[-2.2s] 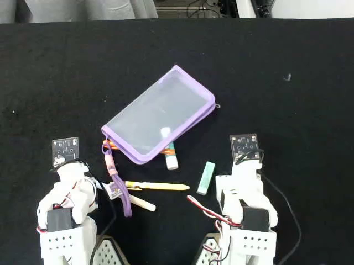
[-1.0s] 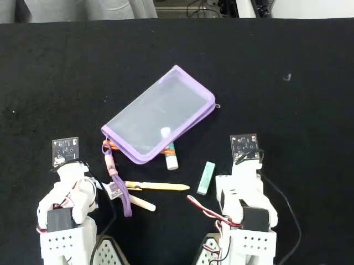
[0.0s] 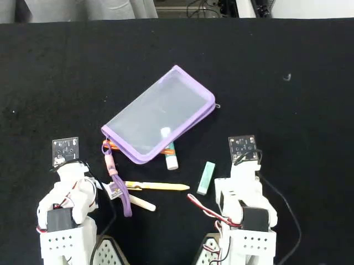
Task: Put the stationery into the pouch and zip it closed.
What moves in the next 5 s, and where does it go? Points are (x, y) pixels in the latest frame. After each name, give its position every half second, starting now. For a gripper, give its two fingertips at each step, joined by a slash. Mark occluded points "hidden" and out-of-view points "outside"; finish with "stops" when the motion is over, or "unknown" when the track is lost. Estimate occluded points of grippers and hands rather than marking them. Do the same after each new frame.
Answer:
purple mesh zipper pouch: (159, 115) (159, 115) (159, 115) (159, 115) (159, 115) (159, 115) (159, 115) (159, 115) (161, 112) (164, 107) (162, 106)
left gripper: (67, 168)/(74, 168) (67, 168)/(74, 168) (56, 172)/(63, 170) (40, 177)/(46, 174) outside outside outside outside outside outside outside
right gripper: (238, 166)/(244, 166) (238, 166)/(244, 166) (222, 157)/(232, 156) (189, 147)/(207, 144) (143, 150)/(166, 140) (108, 159)/(128, 143) (106, 167)/(125, 153) (108, 168)/(122, 158) (113, 161)/(119, 157) (117, 152)/(122, 148) (118, 143)/(124, 138)

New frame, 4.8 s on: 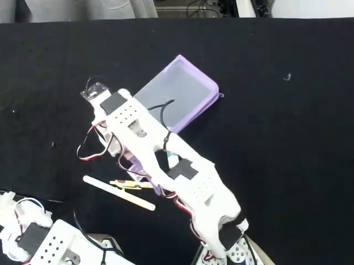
purple mesh zipper pouch: (165, 105) (157, 107) (149, 109) (149, 128) (148, 141) (150, 127) (149, 121) (148, 116) (152, 113) stops
left gripper: outside outside outside outside (44, 171)/(51, 169) (72, 156)/(79, 156) (90, 133)/(94, 134) (90, 131)/(101, 133) (94, 127)/(122, 135) (104, 129)/(139, 142) (106, 129)/(140, 144)
right gripper: (119, 147)/(125, 143) (116, 136)/(122, 131) (113, 125)/(119, 120) (130, 145)/(135, 140) (150, 174)/(155, 168) (153, 155)/(158, 150) (150, 150)/(155, 145) (148, 149)/(153, 144) (148, 149)/(153, 144) (148, 149)/(153, 144) (146, 151)/(151, 146)

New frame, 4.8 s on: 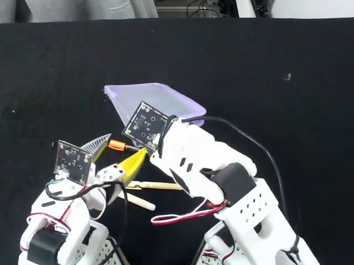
purple mesh zipper pouch: (153, 112) (150, 109) (150, 103) (150, 102) (150, 102) (150, 102) (151, 101) (151, 100) (148, 98) (147, 100) (147, 103)
left gripper: (111, 134)/(146, 148) (100, 124)/(134, 139) (100, 126)/(133, 139) (98, 129)/(132, 142) (98, 130)/(132, 143) (101, 129)/(136, 143) (101, 128)/(135, 142) (103, 125)/(131, 138) (111, 124)/(123, 131) (111, 124)/(116, 127) (106, 123)/(110, 126)
right gripper: (148, 149)/(153, 144) (144, 153)/(149, 149) (144, 153)/(149, 149) (144, 153)/(149, 149) (144, 153)/(149, 149) (144, 153)/(149, 149) (144, 153)/(149, 149) (144, 153)/(149, 149) (144, 153)/(149, 149) (151, 149)/(156, 144) (159, 144)/(164, 139)

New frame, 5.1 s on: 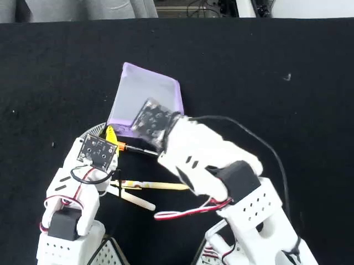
purple mesh zipper pouch: (147, 103) (142, 102) (117, 94) (116, 95) (114, 96) (112, 96) (108, 96) (98, 96) (93, 95) stops
orange pen: (141, 150) (141, 150) (141, 151) (139, 155) stops
left gripper: (106, 123)/(110, 126) (98, 123)/(101, 126) (95, 126)/(100, 129) (98, 128)/(103, 131) (98, 128)/(103, 131) (94, 127)/(98, 130) (90, 127)/(95, 129) stops
right gripper: (157, 146)/(162, 141) (141, 152)/(145, 147) (132, 146)/(137, 141) (136, 142)/(141, 137) (141, 138)/(146, 133) (147, 131)/(152, 126) (146, 124)/(151, 119) (134, 126)/(138, 121) (125, 136)/(130, 131) (124, 143)/(129, 137) (122, 153)/(130, 141)

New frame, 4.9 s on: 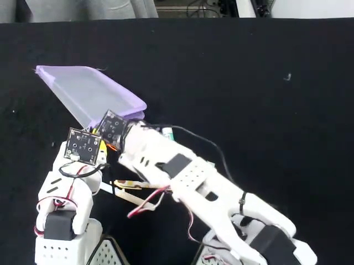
purple mesh zipper pouch: (92, 96) (92, 95) (86, 108) (84, 112) (82, 108) (80, 102) (78, 97) (80, 95) (83, 94) (83, 94) (86, 97)
left gripper: (90, 127)/(94, 129) (90, 127)/(94, 129) (90, 127)/(94, 129) (63, 135)/(69, 137) (43, 142)/(49, 143) (27, 148)/(33, 147) (10, 155)/(16, 152) (29, 152)/(36, 152) (49, 150)/(55, 151) (57, 145)/(96, 145) (53, 141)/(94, 139)
right gripper: (122, 152)/(130, 141) (121, 159)/(131, 142) (120, 161)/(131, 143) (116, 168)/(127, 149) (113, 161)/(122, 146) (110, 150)/(117, 139) (107, 139)/(112, 133) (106, 134)/(111, 128) (105, 129)/(110, 124) (105, 129)/(110, 124) (106, 133)/(111, 128)

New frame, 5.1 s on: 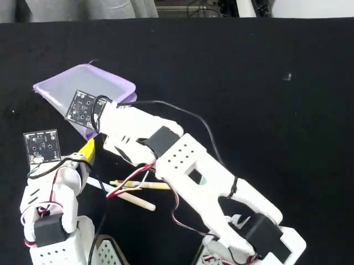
purple mesh zipper pouch: (86, 98) (86, 98) (86, 98) (84, 99) (80, 100) (82, 100) (89, 99) (102, 93) (119, 91) (126, 91) (124, 93)
left gripper: (51, 140)/(92, 138) (52, 138)/(92, 135) (53, 135)/(92, 132) (56, 134)/(83, 132) (60, 133)/(72, 134) (62, 133)/(67, 134) (64, 131)/(69, 132) (66, 126)/(75, 128) (75, 125)/(98, 125) (81, 115)/(103, 116) (88, 110)/(92, 113)
right gripper: (107, 134)/(112, 129) (107, 134)/(112, 129) (107, 134)/(112, 129) (115, 128)/(120, 122) (126, 120)/(131, 115) (146, 103)/(151, 98) (154, 97)/(160, 93) (157, 97)/(162, 93) (165, 92)/(171, 87) (167, 91)/(172, 87) (161, 97)/(167, 92)

